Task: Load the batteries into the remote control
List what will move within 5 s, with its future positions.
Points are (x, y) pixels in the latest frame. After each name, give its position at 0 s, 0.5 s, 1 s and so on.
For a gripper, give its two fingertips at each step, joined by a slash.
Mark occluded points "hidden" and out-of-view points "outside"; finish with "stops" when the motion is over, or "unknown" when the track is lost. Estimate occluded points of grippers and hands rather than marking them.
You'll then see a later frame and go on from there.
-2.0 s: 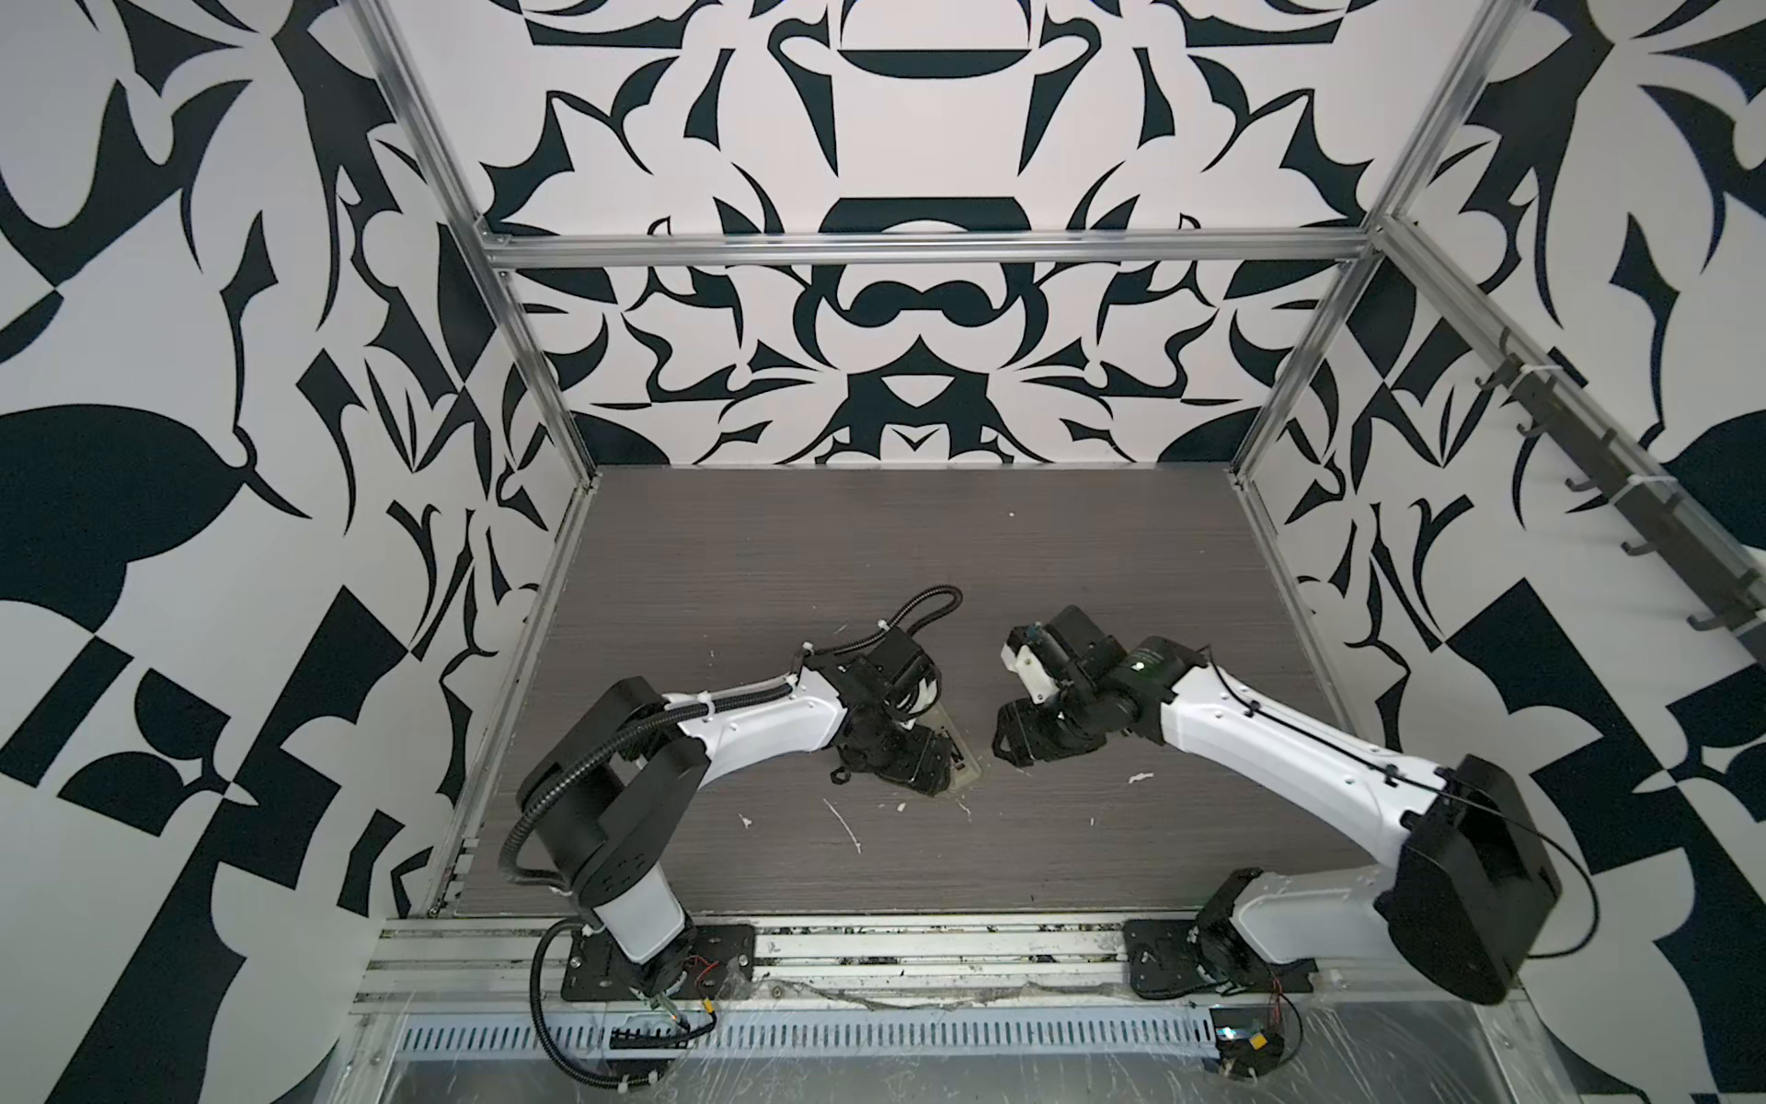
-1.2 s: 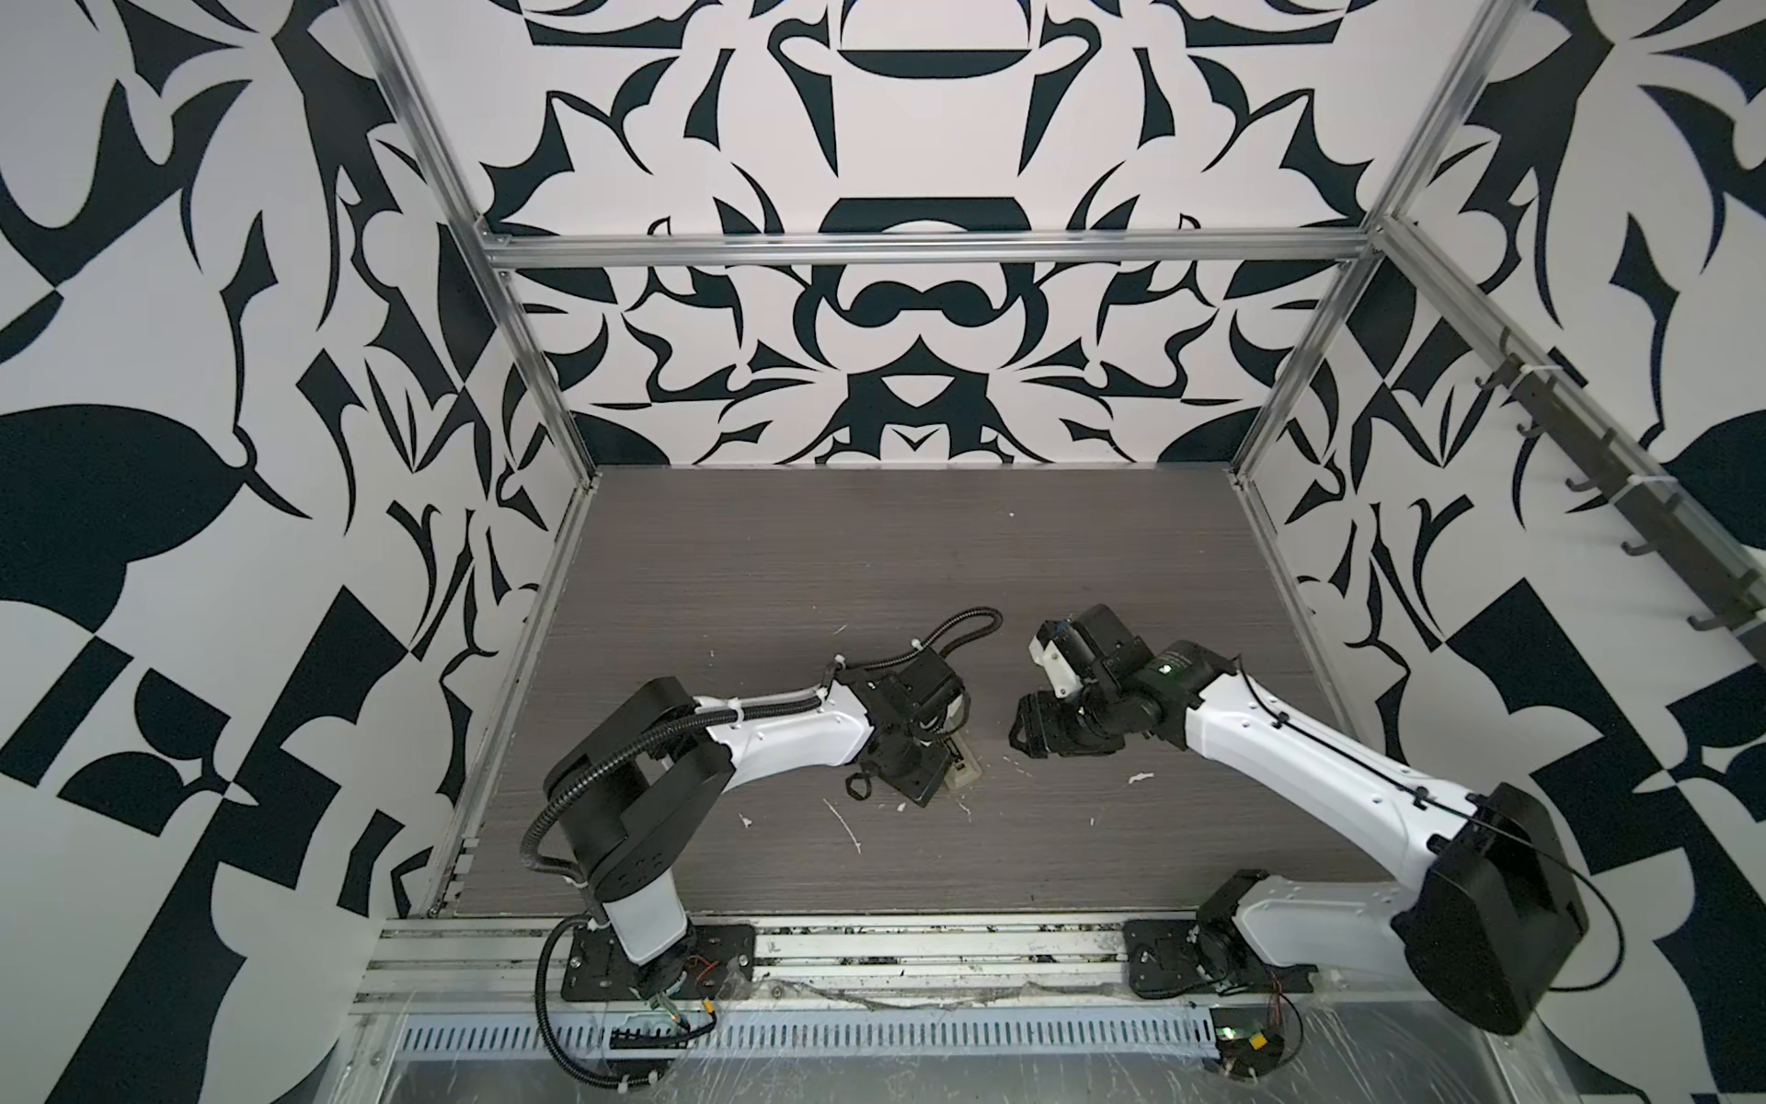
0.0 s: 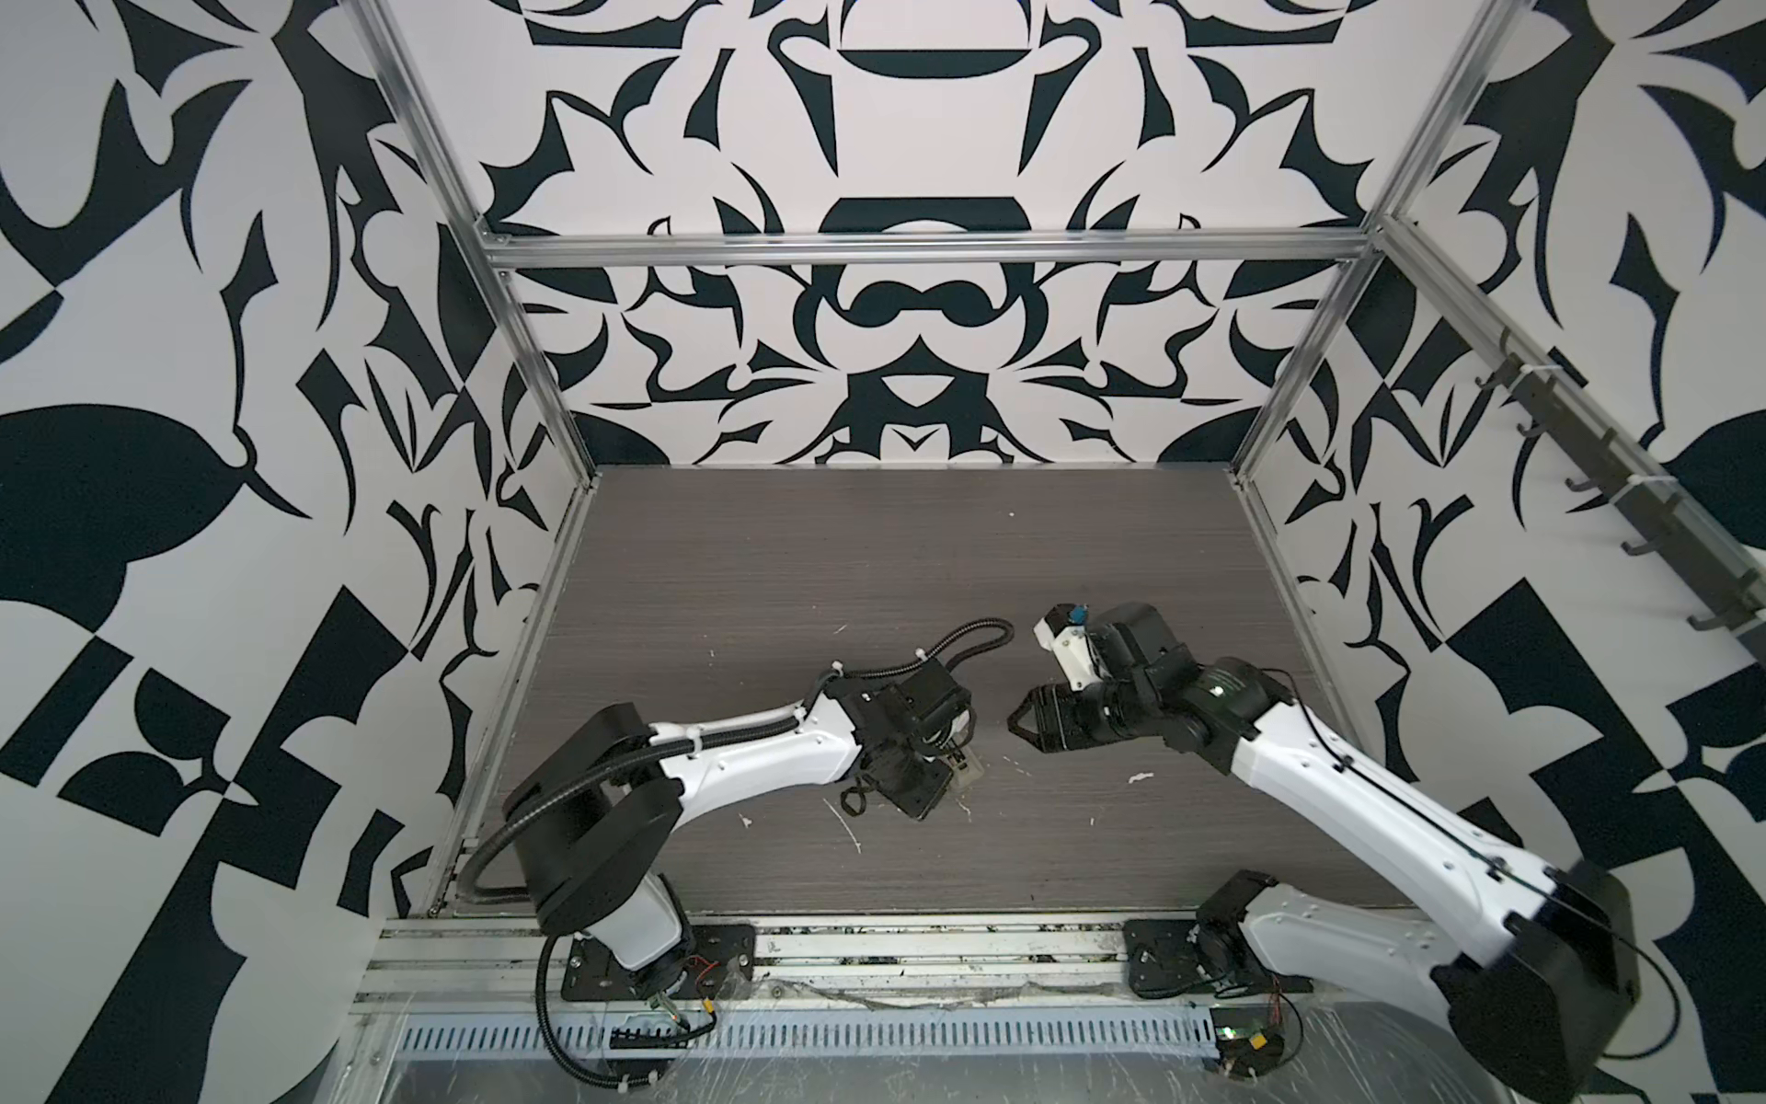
robot's left gripper: (917, 787)/(932, 799) (916, 774)/(931, 786) (924, 764)/(939, 777) (919, 763)/(934, 776) (909, 765)/(924, 777) (907, 759)/(922, 772) (908, 761)/(923, 773) (917, 762)/(932, 775) (920, 760)/(935, 772) (891, 780)/(905, 792) (877, 794)/(903, 813)
robot's right gripper: (1010, 724)/(1046, 719) (983, 727)/(1014, 728) (960, 727)/(987, 736) (942, 744)/(967, 753) (932, 746)/(956, 756) (928, 747)/(953, 758) (928, 748)/(951, 758) (937, 738)/(958, 749) (934, 734)/(954, 747) (986, 731)/(1009, 747) (1024, 711)/(1052, 727)

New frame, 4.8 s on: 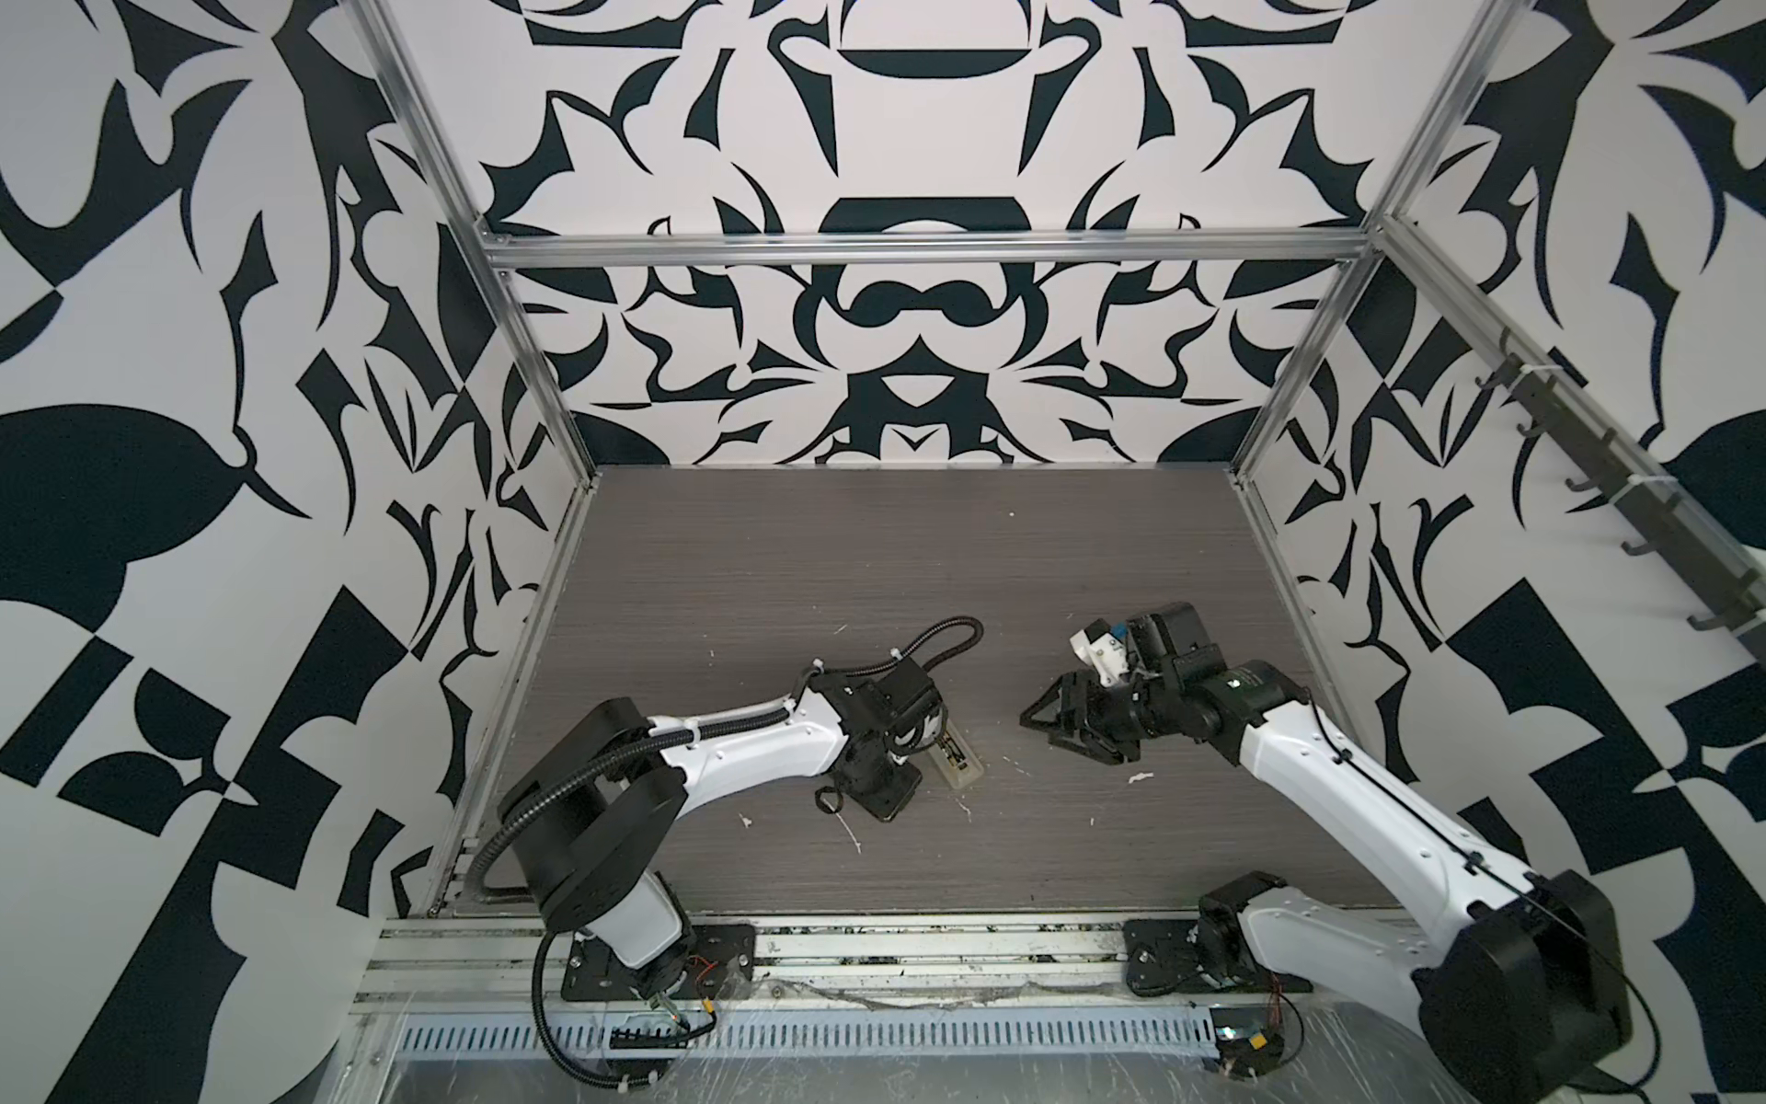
robot's left gripper: (879, 791)/(899, 807) (875, 787)/(920, 812) (867, 779)/(926, 801) (876, 786)/(917, 807) (891, 793)/(910, 806) (901, 798)/(916, 806) (907, 732)/(922, 734) (910, 665)/(924, 665) (782, 649)/(823, 636) (780, 676)/(838, 648) (766, 676)/(817, 638)
robot's right gripper: (1021, 720)/(1048, 739) (1026, 688)/(1057, 696) (997, 728)/(1034, 723) (1028, 730)/(1067, 735) (1034, 726)/(1073, 734) (1030, 716)/(1067, 724) (1019, 691)/(1045, 693) (1004, 655)/(1022, 654) (1011, 671)/(1045, 672) (959, 726)/(1008, 707) (945, 768)/(994, 738)

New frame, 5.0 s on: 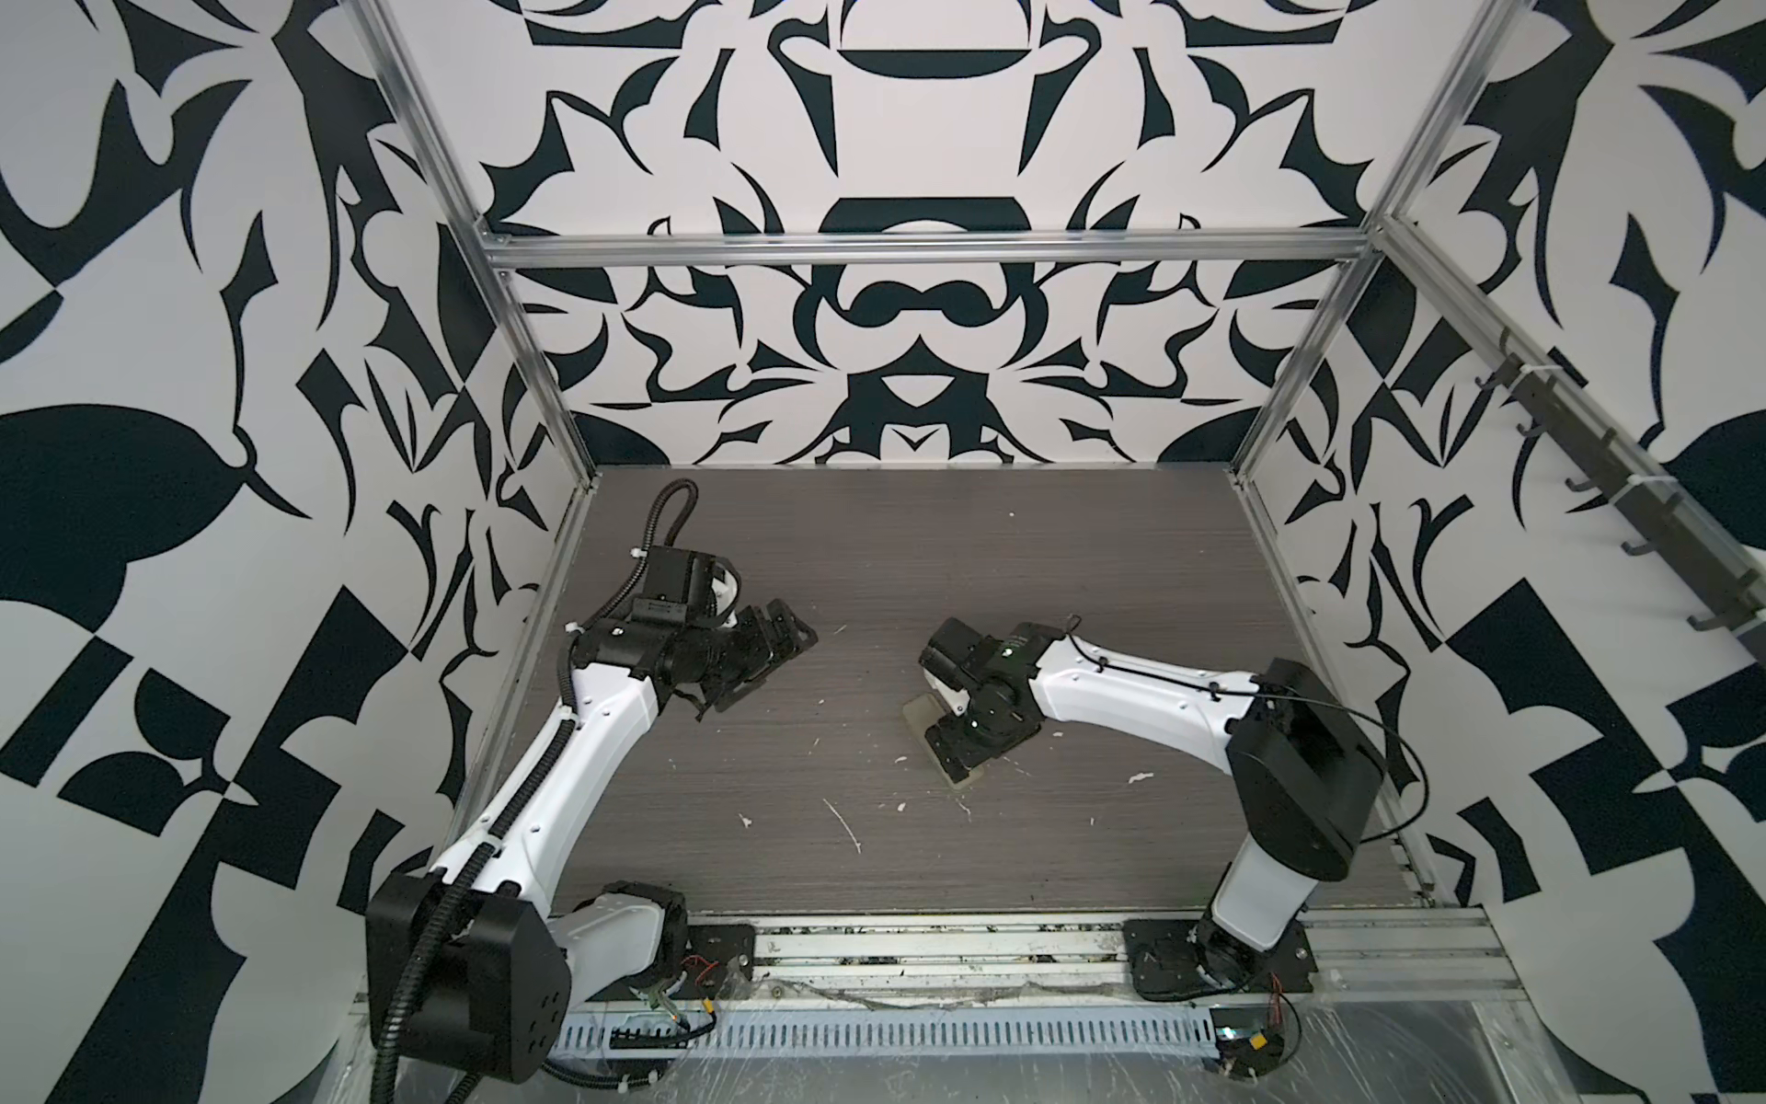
beige remote control: (944, 742) (944, 742) (936, 728) (898, 655) (863, 612) (838, 627) (818, 644) (789, 664) (756, 697) (740, 735) (731, 745)
robot's left gripper: (766, 676)/(816, 638) (766, 674)/(816, 636) (774, 670)/(820, 630) (805, 626)/(836, 593) (824, 603)/(854, 577) (823, 598)/(850, 577) (818, 598)/(828, 591) (776, 624)/(789, 617) (740, 653)/(755, 643) (713, 704)/(726, 690) (702, 714)/(714, 699)
robot's right gripper: (946, 766)/(995, 737) (938, 769)/(975, 745) (943, 770)/(972, 751) (896, 687)/(926, 669) (852, 655)/(882, 639) (830, 662)/(860, 644) (815, 664)/(845, 646) (802, 660)/(842, 629) (807, 622)/(847, 599) (741, 666)/(777, 634) (715, 693)/(745, 651)

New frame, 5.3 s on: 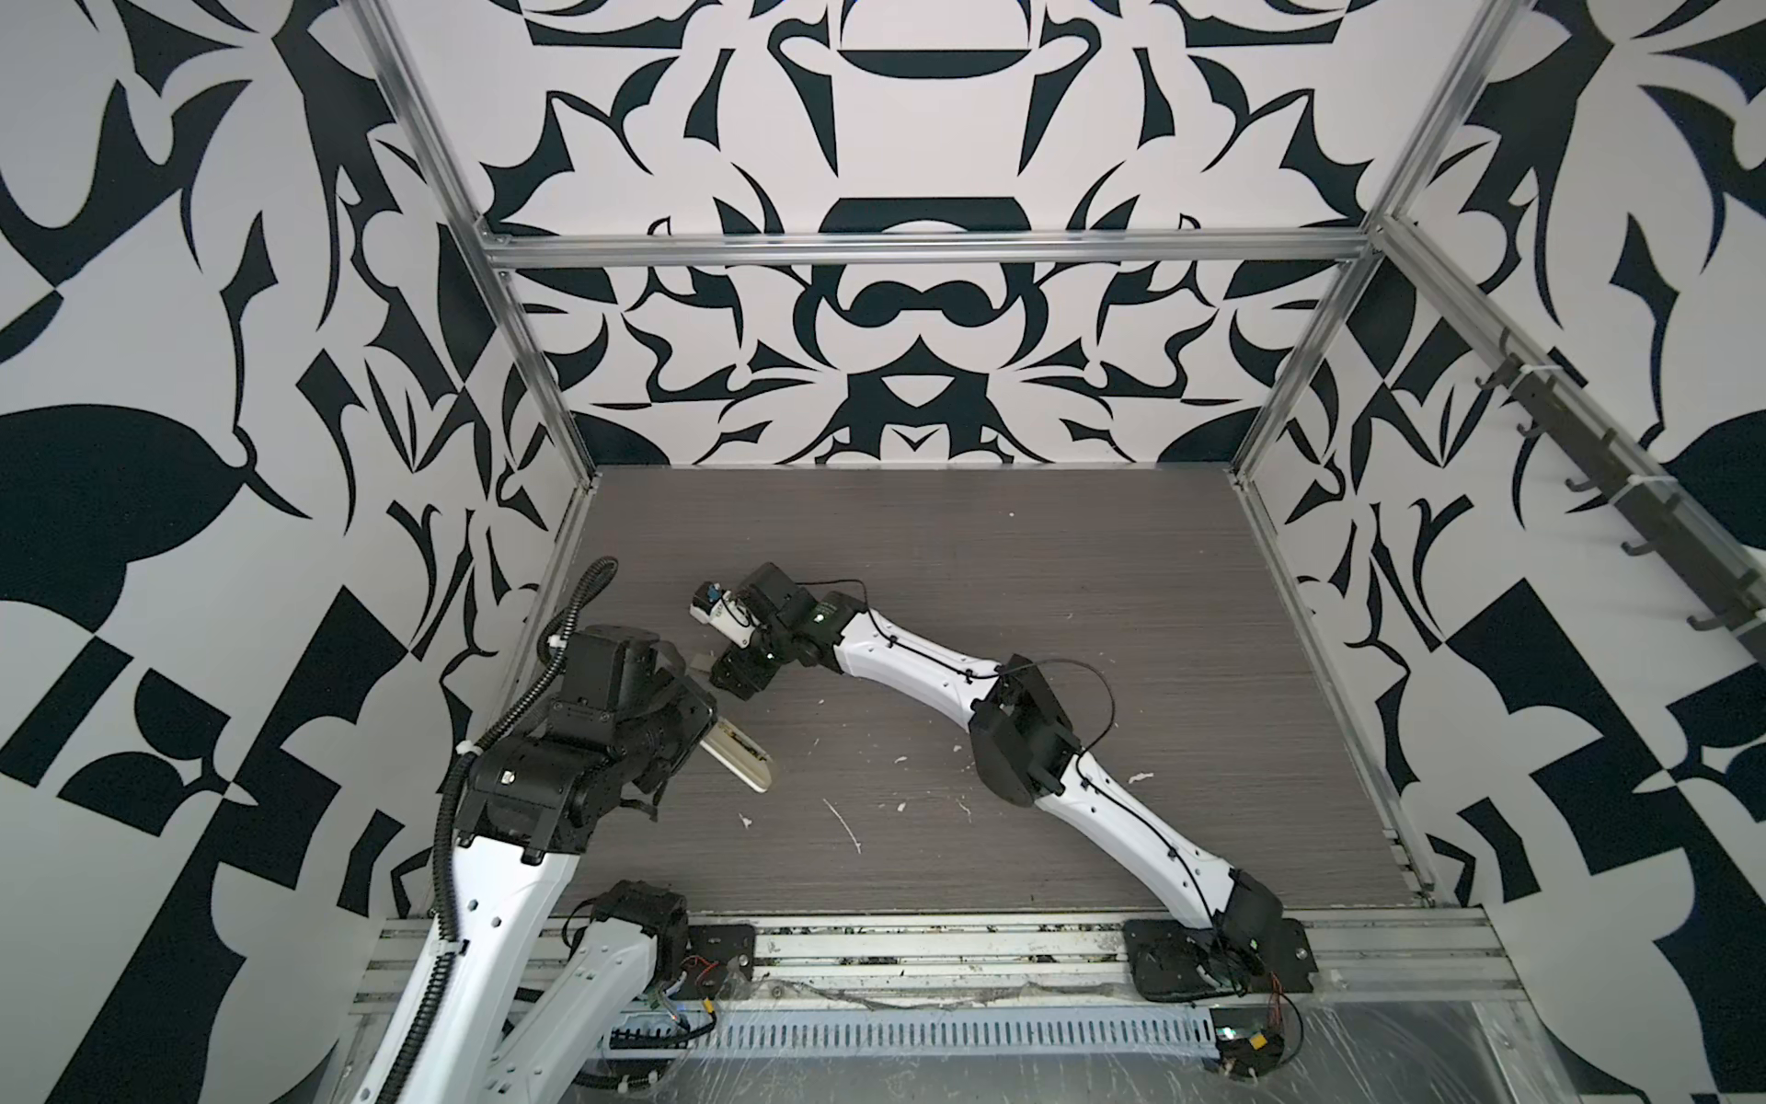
beige remote control: (726, 745) (722, 748) (720, 749) (721, 749) (724, 744) (729, 732) (760, 716) (794, 709) (810, 708) stops
robot's left gripper: (699, 715)/(711, 700) (693, 716)/(705, 700) (690, 719)/(702, 703) (690, 717)/(702, 702) (692, 714)/(705, 699) (699, 700)/(712, 685) (735, 681)/(748, 669) (783, 661)/(796, 653) (800, 662)/(813, 654) (810, 666)/(824, 659) (810, 672)/(824, 665)
robot's right gripper: (711, 680)/(739, 643) (703, 677)/(727, 645) (705, 678)/(722, 652) (704, 679)/(716, 660) (705, 678)/(713, 664) (730, 688)/(738, 675) (829, 729)/(839, 716) (913, 752)/(925, 740) (933, 763)/(946, 752) (940, 771)/(961, 756) (942, 772)/(962, 758)

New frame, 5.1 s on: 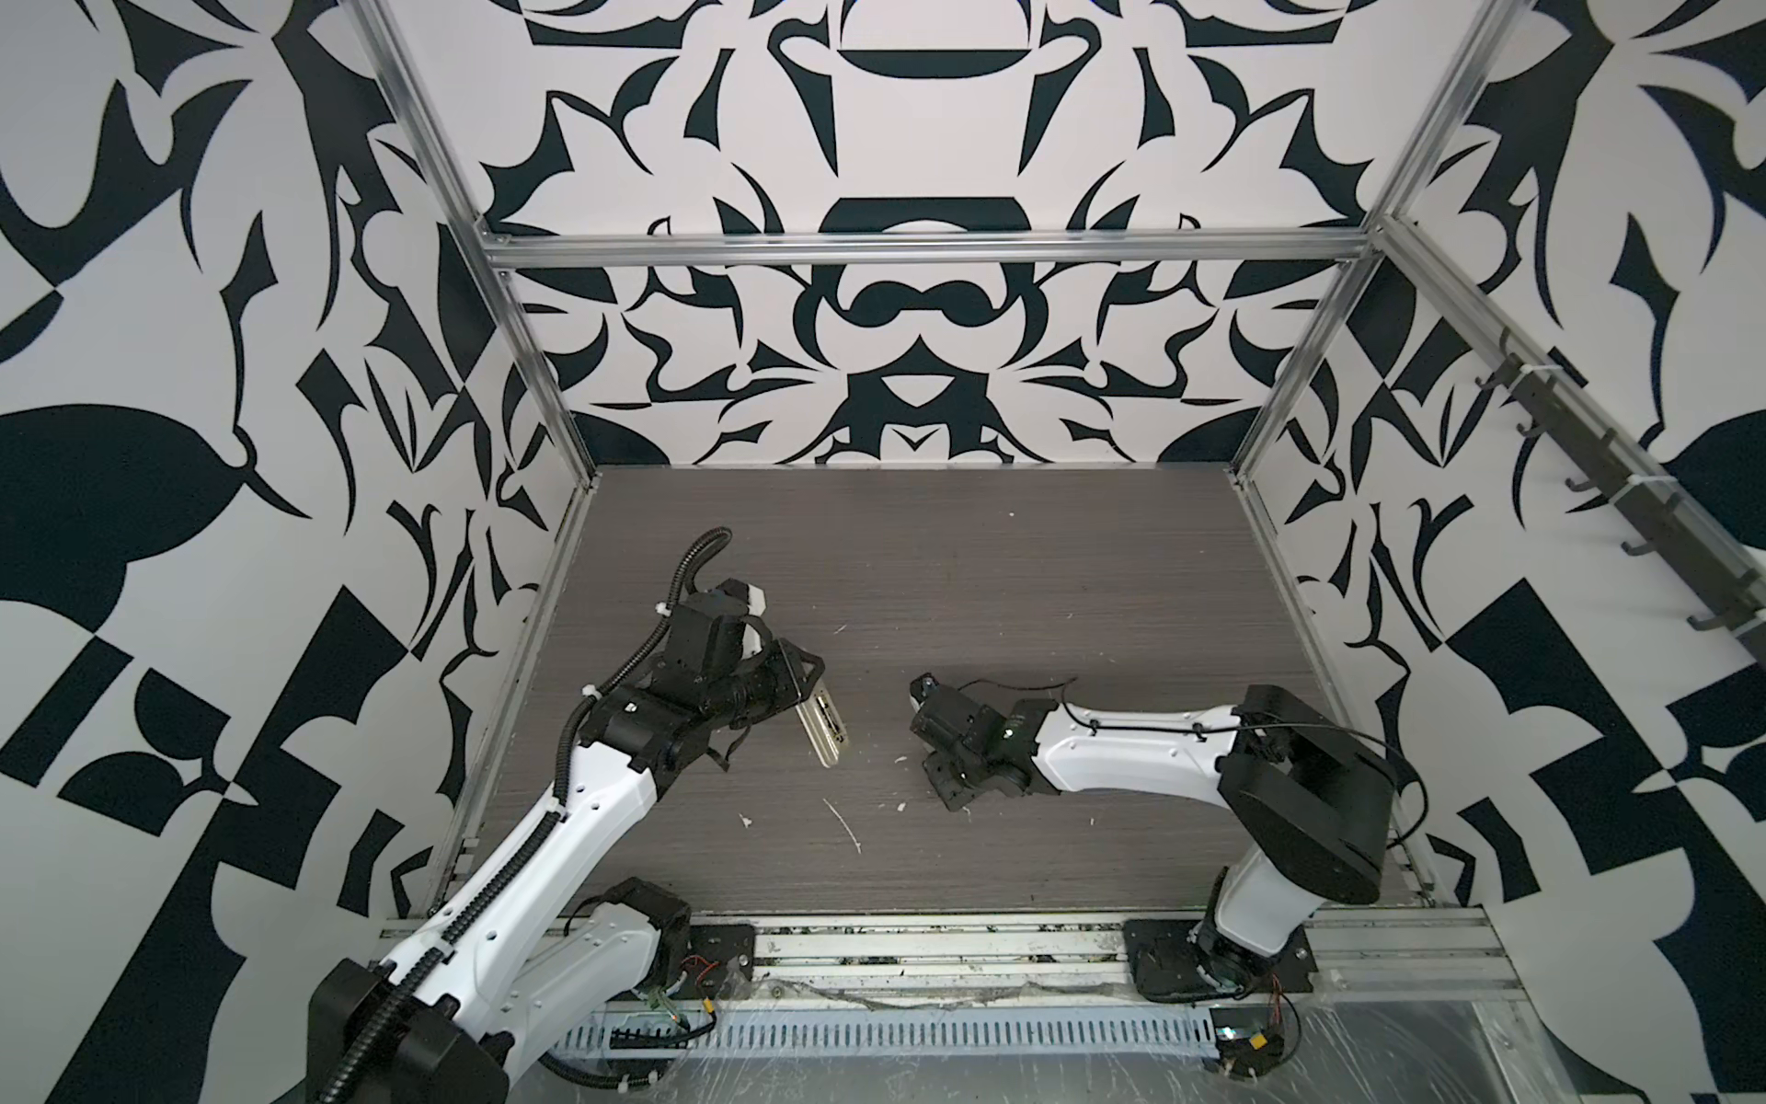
beige remote control: (817, 715) (827, 702) (838, 688) (850, 673) (850, 671) (850, 671) (854, 672) (858, 673) (862, 675) (868, 677) (875, 681)
small beige battery cover: hidden hidden (931, 678) (878, 671) (864, 665) (861, 662) (864, 665) (866, 668) (866, 673) (868, 681) (876, 689)
robot's left gripper: (809, 673)/(823, 666) (812, 670)/(825, 664) (831, 643)/(843, 637) (848, 629)/(859, 623) (848, 627)/(859, 621) (848, 626)/(859, 620) (859, 633)/(870, 628) (860, 633)/(870, 627) (862, 632)/(872, 627) (868, 635)/(878, 630) (878, 639)/(887, 633)
robot's right gripper: (944, 771)/(960, 761) (957, 761)/(971, 752) (933, 697)/(947, 689) (884, 692)/(899, 685) (863, 690)/(878, 684) (862, 690)/(876, 683) (870, 695)/(884, 688) (868, 695)/(883, 687) (861, 693)/(883, 682) (848, 685)/(884, 668) (862, 663)/(907, 643)

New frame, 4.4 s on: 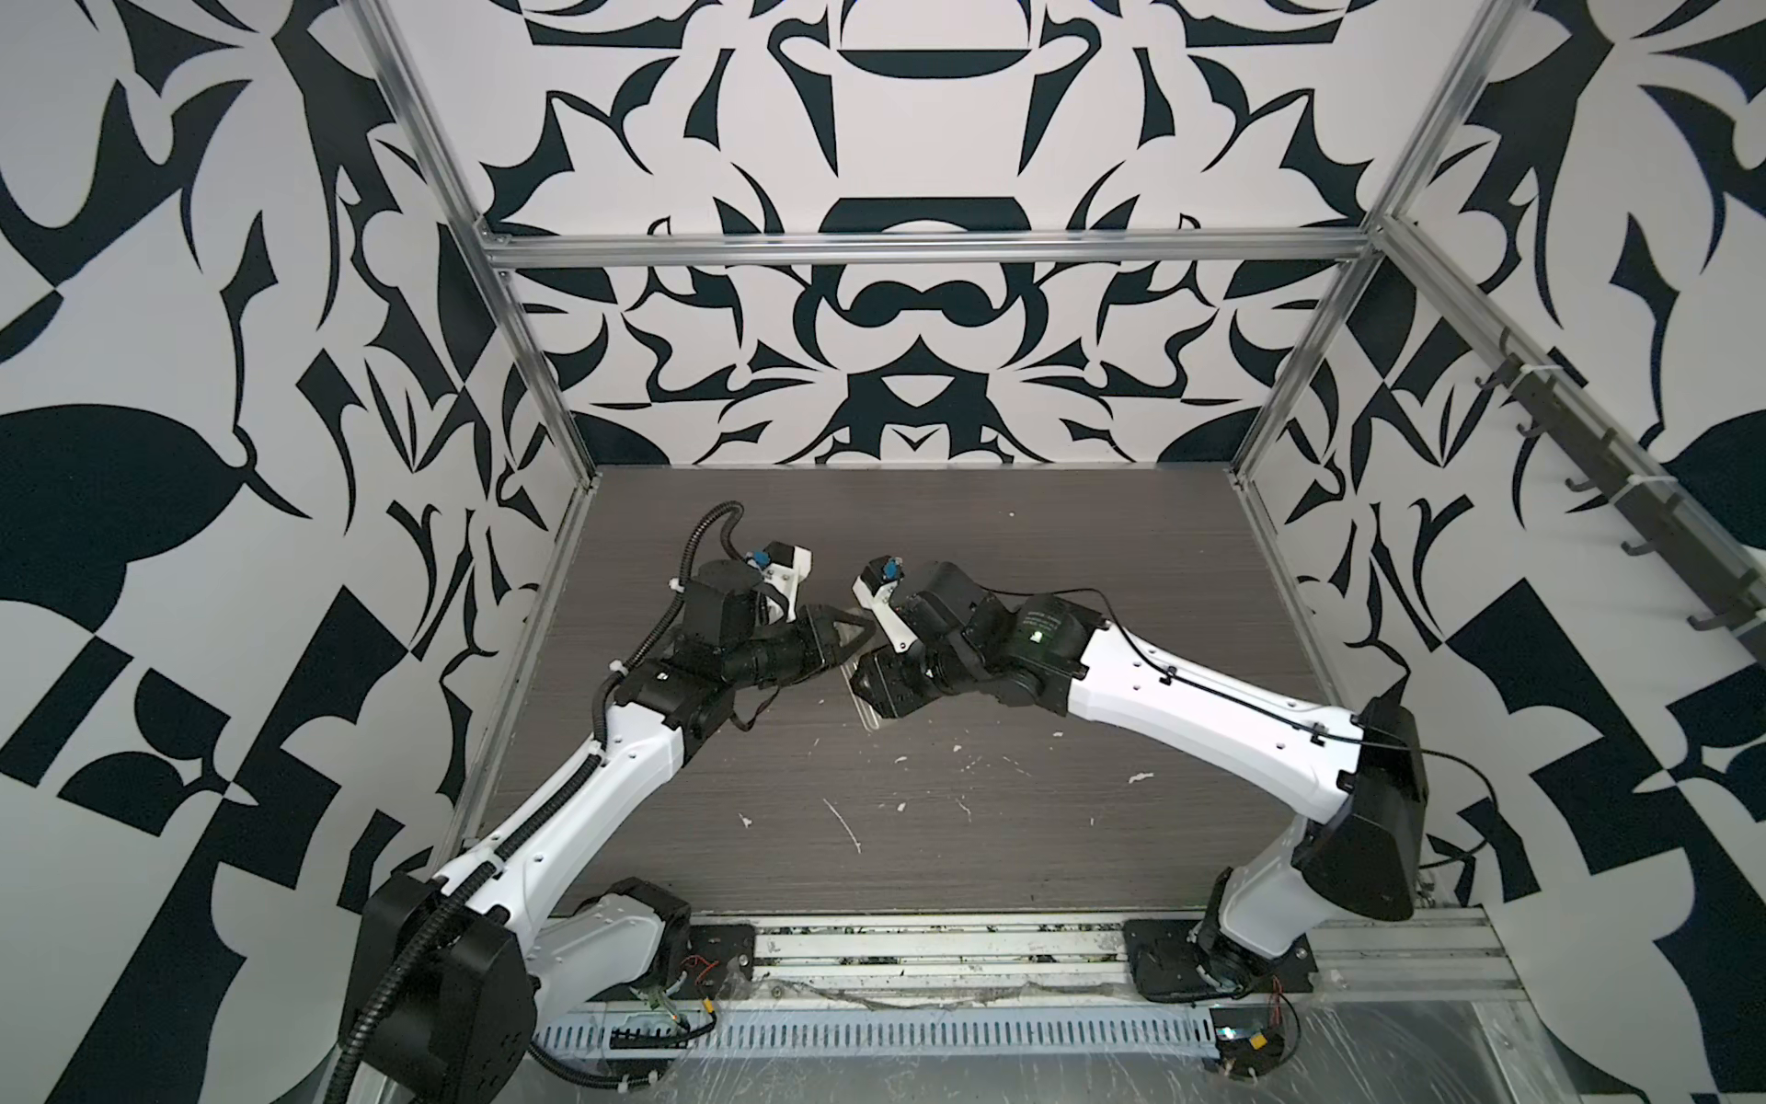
beige remote control: (866, 676) (873, 680) (880, 684) (873, 687) (866, 690) (847, 678) (828, 665) (865, 644) (884, 633) (892, 621) (911, 593)
small beige battery cover: (866, 679) (875, 687) (883, 696) (876, 698) (869, 701) (851, 689) (833, 676) (870, 654) (887, 641) (895, 630) (916, 604)
robot's left gripper: (866, 635)/(876, 629) (876, 637)/(885, 632) (880, 641)/(889, 636) (879, 641)/(888, 636) (868, 647)/(878, 642) (807, 658)/(822, 652) (816, 623)/(831, 615) (863, 597)/(877, 590) (874, 589)/(887, 582) (880, 594)/(893, 587) (867, 594)/(908, 571)
robot's right gripper: (852, 687)/(883, 672) (852, 671)/(896, 650) (896, 677)/(941, 657) (898, 703)/(940, 683) (885, 702)/(926, 684) (905, 677)/(953, 656) (864, 701)/(917, 664) (855, 678)/(900, 652) (849, 679)/(882, 661) (865, 665)/(893, 650) (869, 652)/(894, 641)

